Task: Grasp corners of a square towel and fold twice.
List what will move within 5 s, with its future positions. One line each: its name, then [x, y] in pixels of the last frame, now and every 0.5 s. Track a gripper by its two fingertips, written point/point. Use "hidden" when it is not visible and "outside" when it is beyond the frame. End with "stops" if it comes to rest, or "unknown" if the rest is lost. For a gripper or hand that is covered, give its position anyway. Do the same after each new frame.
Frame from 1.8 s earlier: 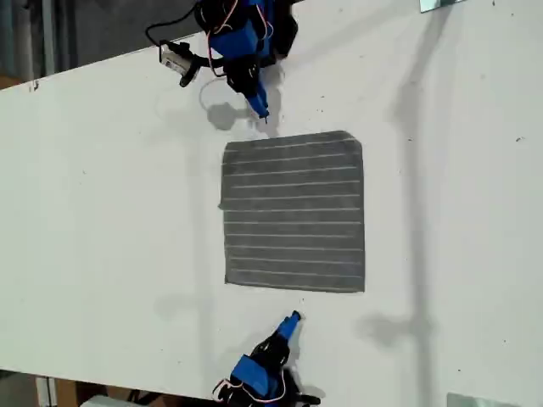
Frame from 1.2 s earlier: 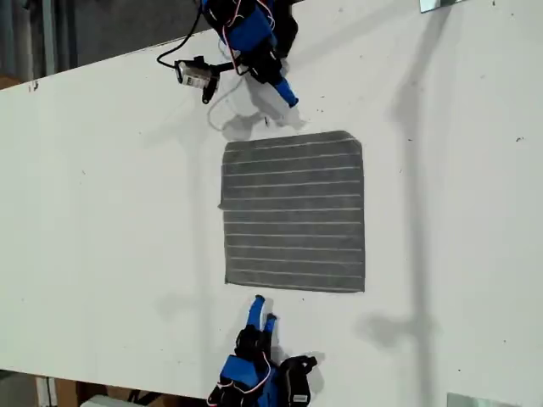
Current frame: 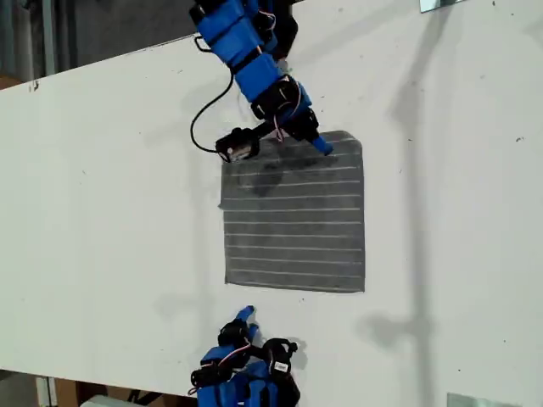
robot's left gripper: [253, 319]/[251, 308] [251, 318]/[248, 306] [251, 318]/[249, 306] [251, 318]/[249, 307] [251, 318]/[249, 307] [251, 318]/[249, 307] [278, 313]/[278, 302] [329, 292]/[333, 280] [343, 272]/[349, 259] [355, 289]/[360, 273] [364, 276]/[370, 261]
robot's right gripper: [305, 117]/[321, 144] [342, 123]/[360, 149] [341, 133]/[351, 148] [335, 128]/[352, 152] [332, 121]/[351, 148] [326, 141]/[329, 146] [330, 134]/[330, 135] [336, 147]/[336, 148] stops

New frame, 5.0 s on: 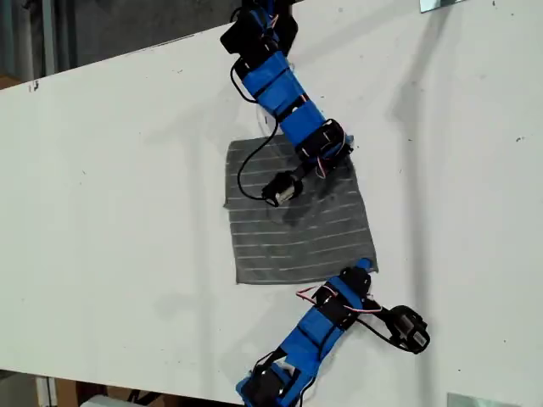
gray striped towel: [297, 210] [303, 211] [309, 211] [313, 212] [300, 213] [286, 213] [273, 214] [276, 211] [277, 207] [280, 207] [283, 207]
robot's left gripper: [364, 276]/[370, 261] [368, 269]/[368, 268] [362, 271]/[362, 271] [363, 268]/[363, 268] [342, 279]/[342, 279] [284, 280]/[284, 280] [259, 284]/[259, 284] [266, 284]/[266, 284] [285, 281]/[285, 281] [293, 283]/[293, 280] [289, 291]/[290, 273]
robot's right gripper: [335, 148]/[336, 148] [336, 148]/[336, 148] [336, 146]/[336, 146] [343, 154]/[344, 155] [327, 147]/[328, 147] [279, 154]/[280, 154] [245, 157]/[245, 157] [256, 145]/[256, 146] [275, 138]/[275, 139] [287, 134]/[295, 147] [268, 124]/[280, 148]

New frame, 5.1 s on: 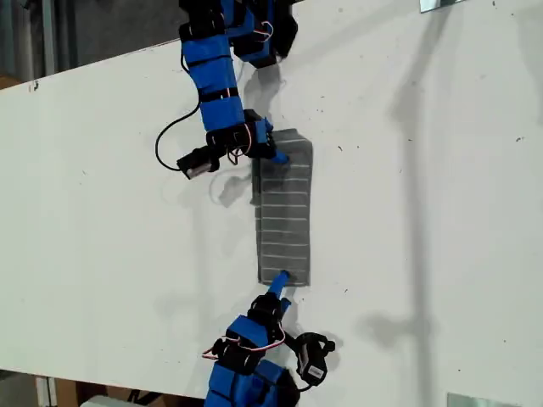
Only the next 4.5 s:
gray striped towel: [283, 207] [281, 197] [279, 169] [275, 178] [271, 187] [273, 195] [277, 192] stops
robot's left gripper: [288, 292]/[290, 274] [288, 295]/[289, 277] [274, 308]/[271, 286] [255, 315]/[250, 299] [241, 315]/[236, 303] [241, 315]/[236, 302] [242, 315]/[236, 302] [242, 315]/[236, 303] [255, 312]/[251, 303] [262, 311]/[264, 307]
robot's right gripper: [268, 123]/[279, 146] [269, 117]/[273, 131] [270, 93]/[270, 93] [264, 90]/[264, 91] [249, 162]/[249, 163] [255, 197]/[257, 200] [244, 196]/[250, 209] [267, 131]/[267, 142] [283, 103]/[280, 118] [278, 102]/[279, 116]

